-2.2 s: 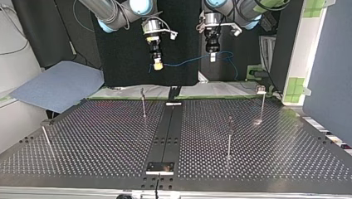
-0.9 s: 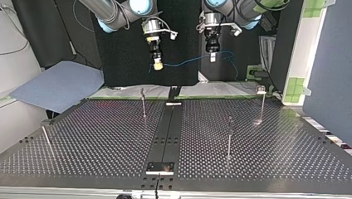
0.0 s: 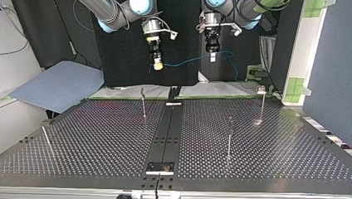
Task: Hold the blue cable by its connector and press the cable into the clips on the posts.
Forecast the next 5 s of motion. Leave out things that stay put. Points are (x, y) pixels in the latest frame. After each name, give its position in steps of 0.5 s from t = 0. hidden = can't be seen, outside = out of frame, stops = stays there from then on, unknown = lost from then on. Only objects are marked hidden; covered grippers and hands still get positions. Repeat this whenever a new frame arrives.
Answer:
blue cable with connector: (203, 57) (203, 57) (203, 57) (203, 57) (203, 57) (203, 55) (203, 52) (203, 54) (206, 62) (208, 76) (213, 84)
robot's left gripper: (213, 61) (213, 61) (213, 61) (213, 61) (213, 61) (213, 57) (216, 51) (218, 52) (220, 60) (224, 75) (236, 86)
robot's right gripper: (159, 65) (159, 65) (159, 65) (159, 65) (159, 65) (160, 65) (157, 61) (158, 63) (163, 73) (165, 82) (166, 86)

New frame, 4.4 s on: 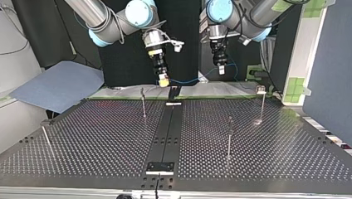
blue cable with connector: (207, 75) (212, 82) (216, 90) (220, 97) (222, 103) (222, 107) (222, 108) (222, 110) (222, 113) (223, 115) (223, 117)
robot's left gripper: (222, 73) (233, 84) (250, 97) (247, 98) (246, 107) (246, 109) (246, 112) (245, 113) (247, 121) (247, 124) (251, 131)
robot's right gripper: (165, 81) (165, 84) (169, 93) (173, 99) (175, 105) (173, 110) (174, 109) (174, 111) (172, 113) (172, 115) (172, 117)

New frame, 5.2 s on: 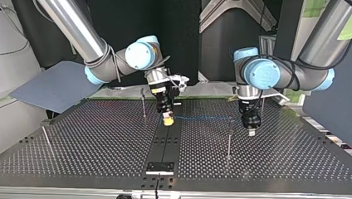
blue cable with connector: (223, 117) (222, 122) (221, 124) (219, 124) (218, 123) (219, 122) (221, 121) stops
robot's left gripper: (253, 134) (254, 141) (253, 145) (254, 147) (257, 145) (252, 138) (251, 129) (248, 117) (242, 113) (239, 112) (238, 112)
robot's right gripper: (169, 118) (163, 121) (159, 128) (156, 130) (157, 129) (158, 128) stops

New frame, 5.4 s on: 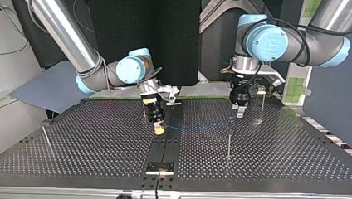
blue cable with connector: (223, 120) (223, 120) (223, 120) (223, 120) (223, 120) (223, 120) (223, 120) (223, 120) (222, 120) (219, 117) (215, 113)
robot's left gripper: (238, 112) (235, 111) (227, 116) (216, 121) (214, 124) (214, 130) (212, 135) (213, 135) (211, 134) (202, 126) (195, 116)
robot's right gripper: (160, 127) (160, 127) (161, 127) (161, 127) (161, 127) (161, 127) (161, 127) (161, 127) (161, 127) (157, 121) (151, 112)

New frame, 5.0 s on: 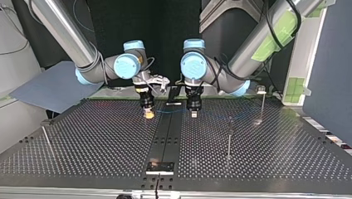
blue cable with connector: (215, 113) (212, 110) (210, 107) (207, 104) (205, 102) (202, 100) (200, 99) (198, 99) (196, 99) stops
robot's left gripper: (195, 116) (189, 109) (186, 101) (183, 97) (180, 92) (175, 91) (169, 89) (162, 86) (158, 92) (156, 90) (158, 88)
robot's right gripper: (151, 112) (150, 105) (147, 98) (145, 86) (139, 84) (133, 81) (129, 84) (127, 84) (124, 86) (121, 88) (118, 89)

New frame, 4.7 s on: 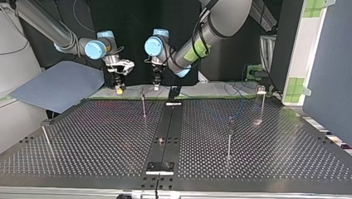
robot's left gripper: (156, 89) (157, 88) (152, 89) (151, 93) (151, 97) (148, 96) (150, 92) (151, 95) (151, 93) (148, 90) (148, 91)
robot's right gripper: (122, 89) (120, 87) (120, 89) (120, 89) (119, 92) (118, 92) (117, 90) (117, 91) (112, 96) stops

